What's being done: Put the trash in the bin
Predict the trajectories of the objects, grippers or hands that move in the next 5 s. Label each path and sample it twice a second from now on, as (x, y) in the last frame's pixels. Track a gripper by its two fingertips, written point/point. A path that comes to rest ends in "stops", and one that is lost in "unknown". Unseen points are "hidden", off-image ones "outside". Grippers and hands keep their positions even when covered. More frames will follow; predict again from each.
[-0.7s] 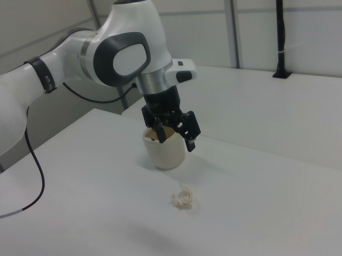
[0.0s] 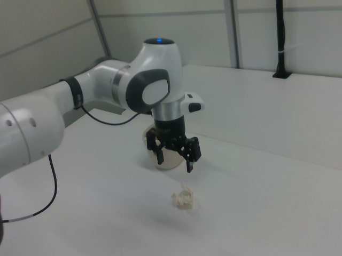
crumpled white paper: (183, 198) (184, 198) (185, 198) (190, 193) (185, 175) (168, 139) (160, 124) hidden hidden hidden hidden
gripper: (189, 170)/(163, 163) (195, 183)/(170, 181) (197, 188)/(183, 188) (190, 190)/(190, 190) (189, 171)/(188, 171) (165, 135)/(165, 135) (156, 118)/(156, 118) (162, 123)/(154, 122) (178, 128)/(158, 123) (165, 154)/(142, 144) (176, 152)/(153, 145)

